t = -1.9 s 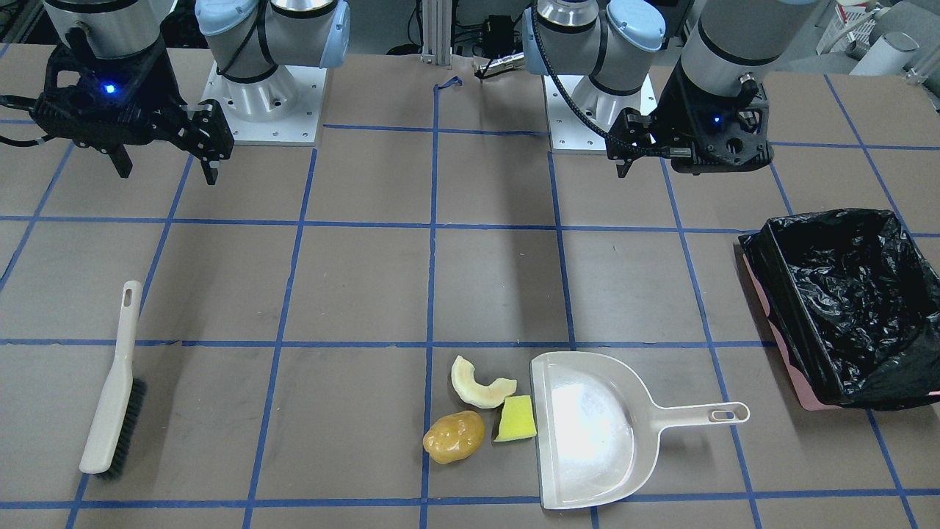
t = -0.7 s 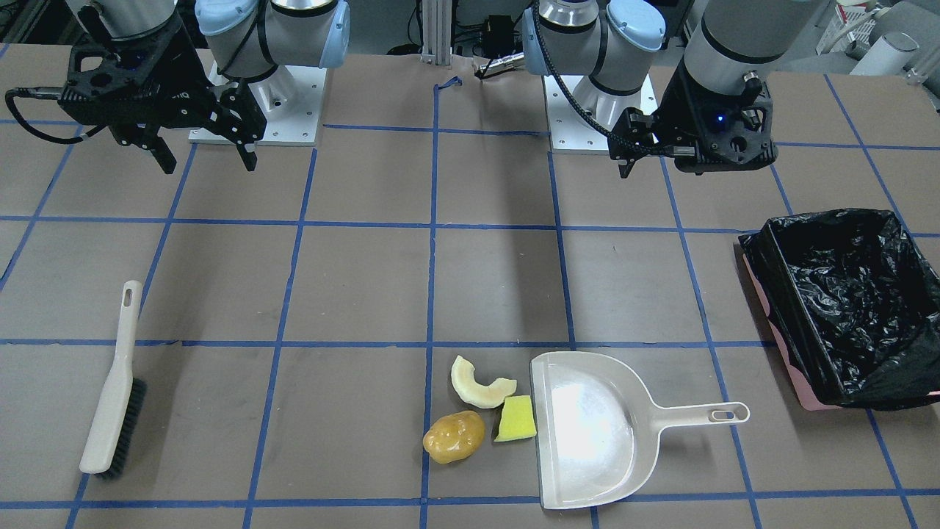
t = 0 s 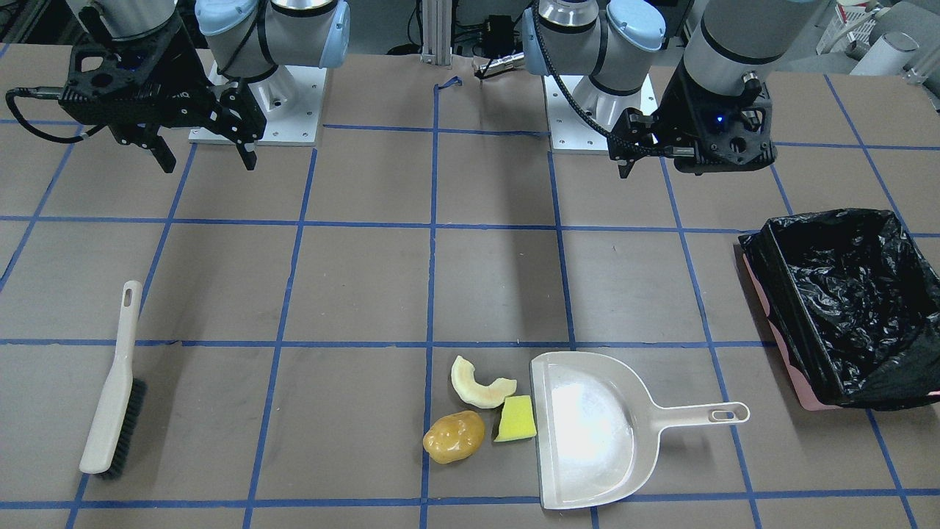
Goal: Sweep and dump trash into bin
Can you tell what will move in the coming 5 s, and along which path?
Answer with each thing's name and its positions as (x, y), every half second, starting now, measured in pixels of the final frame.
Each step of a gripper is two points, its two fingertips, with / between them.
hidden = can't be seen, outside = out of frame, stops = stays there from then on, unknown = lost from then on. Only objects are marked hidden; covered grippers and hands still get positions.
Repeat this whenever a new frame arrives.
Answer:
robot's left gripper: (691, 171)/(623, 173) (691, 171)/(623, 173) (691, 171)/(623, 173) (691, 171)/(624, 173) (691, 171)/(624, 173) (692, 171)/(625, 174) (692, 172)/(625, 174) (695, 183)/(627, 183) (706, 255)/(640, 240) (731, 342)/(675, 304) (734, 391)/(695, 337)
robot's right gripper: (253, 168)/(179, 170) (245, 172)/(171, 174) (164, 183)/(89, 184) (117, 199)/(48, 202) (119, 233)/(55, 232) (128, 264)/(68, 263) (152, 290)/(94, 291) (160, 303)/(106, 303) (160, 307)/(113, 307) (147, 310)/(130, 310) (133, 315)/(116, 314)

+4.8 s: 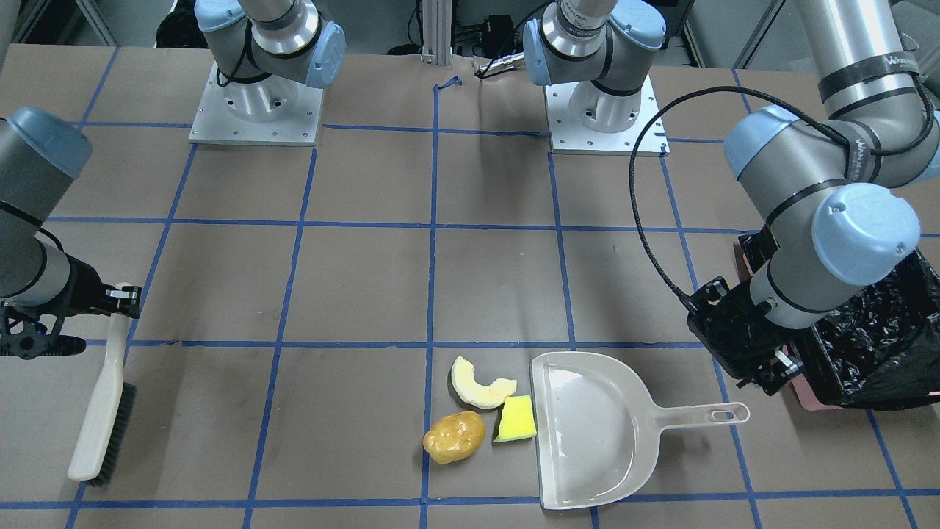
white hand brush with black bristles: (104, 395) (106, 405) (153, 410) (208, 412) (263, 412) (318, 413) (353, 412) (381, 410) (409, 409) (435, 409) (461, 410)
orange-brown potato: (454, 436) (454, 436) (454, 436) (454, 436) (454, 436) (454, 436) (454, 436) (454, 436) (458, 437) (474, 441) (490, 444)
robot's left gripper: (736, 380)/(692, 330) (728, 403)/(697, 347) (728, 421)/(701, 363) (717, 442)/(696, 383) (703, 442)/(685, 384) (697, 431)/(687, 395) (696, 426)/(690, 405) stops
robot's right gripper: (139, 313)/(122, 313) (136, 319)/(119, 319) (184, 324)/(167, 325) (240, 324)/(223, 325) (289, 321)/(273, 323) (340, 322)/(324, 322) (384, 326)/(369, 326) (412, 323)/(397, 323) (424, 319)/(409, 318) (446, 319)/(431, 319) (484, 322)/(469, 320)

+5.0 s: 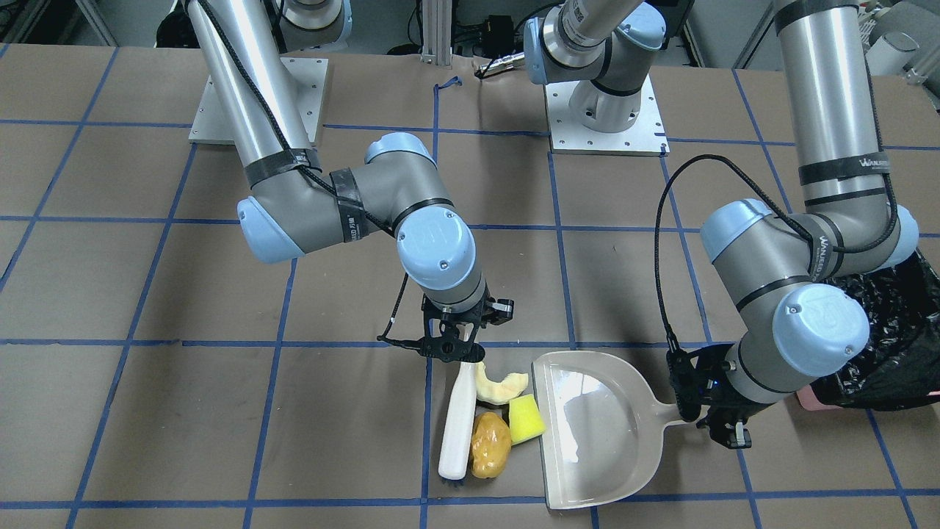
white hand brush with black bristles: (460, 410) (491, 407) (521, 404) (545, 395) (568, 386) (581, 377) (569, 368) (558, 360) (535, 354) (510, 350) (492, 349)
orange-brown potato: (489, 444) (521, 446) (552, 449) (573, 457) (593, 466) (608, 470) (607, 464) stops
yellow sponge piece: (526, 419) (546, 414) (567, 410) (584, 408) (600, 407) (611, 405) (607, 403) stops
pale curved melon slice: (496, 385) (518, 377) (538, 370) (540, 369) stops
robot's right gripper: (483, 322)/(468, 320) (517, 320)/(502, 318) (549, 318)/(534, 316) (572, 314)/(557, 311) (601, 302)/(586, 300) (614, 288)/(599, 285) (615, 278)/(599, 276) (595, 273)/(579, 270) (570, 269)/(555, 265) (551, 263)/(536, 259) (534, 264)/(519, 259)

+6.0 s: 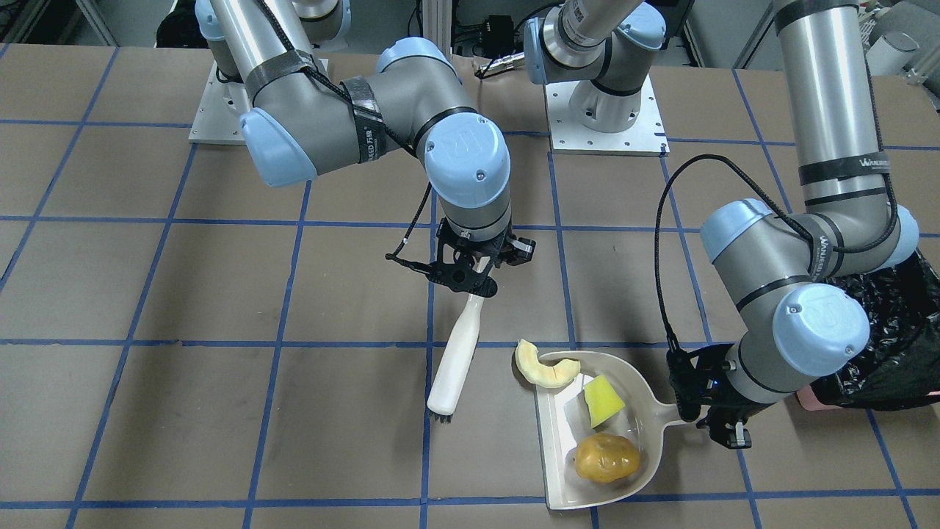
white hand brush with black bristles: (457, 347) (451, 340) (446, 335) (445, 325) (449, 312) (473, 297) (499, 285) (511, 282) (516, 283) (521, 284) (527, 289)
robot's right gripper: (499, 261)/(483, 257) (493, 255)/(478, 251) (491, 253)/(477, 248) (494, 250)/(480, 243) (505, 243)/(492, 236) (535, 230)/(523, 221) (565, 233)/(555, 223) (583, 233)/(573, 223) (586, 232)/(577, 222) (587, 233)/(577, 223) (598, 241)/(588, 231)

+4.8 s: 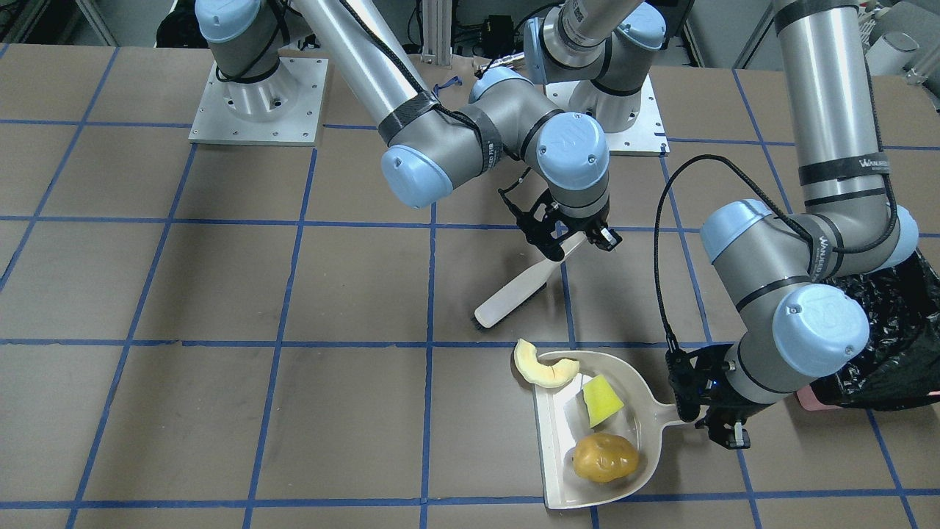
white hand brush with black bristles: (524, 285) (532, 298) (540, 312) (549, 325) (558, 339) (551, 337) (530, 323) (487, 321) (402, 341) (317, 360) (243, 377)
white dustpan: (608, 426) (608, 426) (608, 426) (608, 426) (608, 426) (608, 427) (609, 427) (624, 418) (665, 391) (705, 364) (771, 326)
orange-brown potato: (607, 457) (607, 457) (607, 457) (607, 457) (607, 457) (607, 458) (609, 459) (626, 450) (673, 423) (719, 396) (782, 361)
yellow sponge piece: (602, 400) (602, 400) (602, 400) (605, 402) (617, 409) (624, 413) (625, 414) (640, 405) (681, 378) (721, 351) (787, 314)
pale curved melon slice: (545, 367) (548, 373) (550, 378) (556, 385) (570, 397) (577, 403) (578, 404) (592, 394) (631, 366) (670, 337) (738, 301)
robot's left gripper: (697, 425)/(692, 404) (697, 425)/(692, 404) (697, 425)/(692, 404) (697, 425)/(692, 404) (697, 425)/(692, 404) (697, 425)/(692, 404) (697, 425)/(692, 404) (702, 424)/(695, 403) (720, 415)/(713, 394) (795, 362)/(786, 342) (907, 278)/(895, 259)
robot's right gripper: (594, 238)/(584, 228) (603, 246)/(593, 236) (609, 253)/(598, 243) (613, 264)/(601, 255) (626, 276)/(614, 267) (636, 283)/(624, 273) (622, 267)/(610, 256) (567, 250)/(554, 240) (477, 245)/(463, 237) (369, 253)/(352, 248) (244, 266)/(224, 265)

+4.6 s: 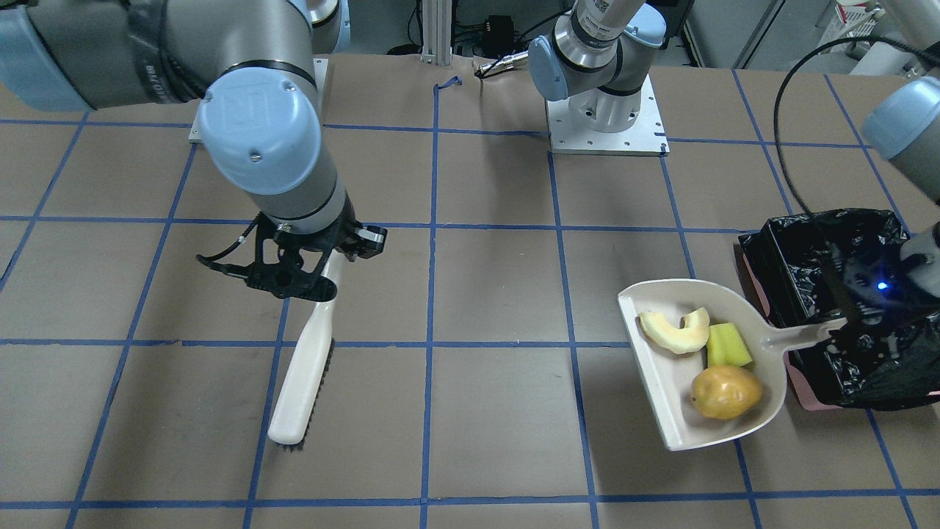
white hand brush with black bristles: (305, 363) (233, 379) (160, 395) (87, 411) (87, 411) (91, 409) (98, 405) (103, 403) (106, 403) (108, 403) (113, 395)
white dustpan: (711, 360) (780, 320) (850, 280) (919, 240) (922, 232) (914, 235) (886, 261) (782, 302) (658, 349) (605, 386) (595, 400)
orange-brown potato: (726, 392) (791, 356) (857, 320) (922, 284) (871, 312) (830, 335) stops
yellow sponge piece: (727, 347) (796, 308) (866, 270) (935, 231) (902, 285) (875, 326) hidden hidden (875, 326) stops
pale curved melon slice: (676, 334) (748, 296) (820, 258) (892, 221) (850, 260) (817, 292) (817, 296) (821, 299) (826, 304) (828, 308) hidden
robot's left gripper: (810, 351)/(800, 330) (924, 267)/(911, 248) outside outside outside outside outside (917, 266)/(899, 247) (752, 328)/(741, 307) (697, 376)/(689, 355) (687, 400)/(681, 379)
robot's right gripper: (354, 254)/(336, 251) (225, 269)/(205, 268) (122, 303)/(103, 302) (127, 320)/(109, 319) (130, 325)/(113, 325) (131, 323)/(114, 322) (136, 320)/(120, 319) (136, 318)/(120, 318) (139, 319)/(123, 318) (139, 319)/(121, 319) (150, 320)/(100, 318)

